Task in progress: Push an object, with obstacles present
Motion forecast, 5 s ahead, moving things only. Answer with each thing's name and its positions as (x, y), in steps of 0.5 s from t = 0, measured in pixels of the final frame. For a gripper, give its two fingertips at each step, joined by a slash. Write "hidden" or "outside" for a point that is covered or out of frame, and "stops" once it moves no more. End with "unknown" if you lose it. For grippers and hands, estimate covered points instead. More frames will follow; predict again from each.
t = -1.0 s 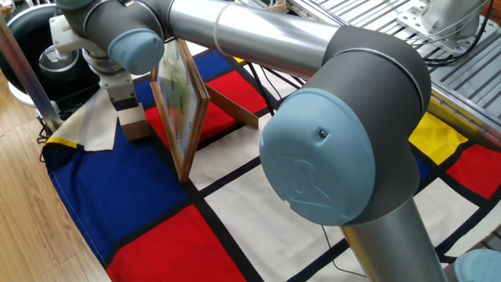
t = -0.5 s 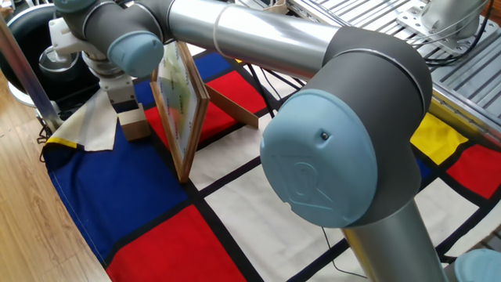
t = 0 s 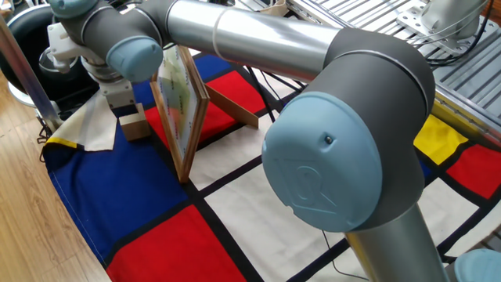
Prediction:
wooden cube: (134, 123) (134, 124) (135, 129) (136, 132) (137, 137) (138, 143) stops
gripper: (127, 98)/(127, 96) (130, 103)/(129, 101) (131, 109)/(130, 107) (132, 114)/(132, 111) (133, 120)/(133, 117) (134, 126)/(134, 123) (135, 128)/(134, 126) (135, 131)/(134, 128) (131, 126)/(130, 124) (121, 99)/(121, 97) (118, 72)/(117, 69)

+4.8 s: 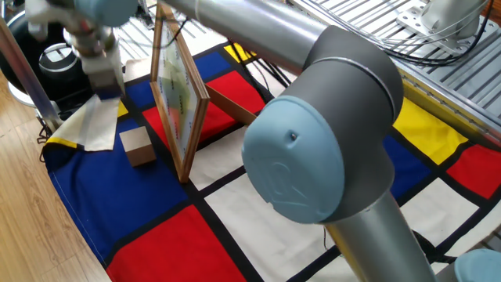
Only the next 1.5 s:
gripper: (120, 87)/(120, 85) (114, 64)/(114, 61) (111, 45)/(112, 42) (120, 31)/(122, 29)

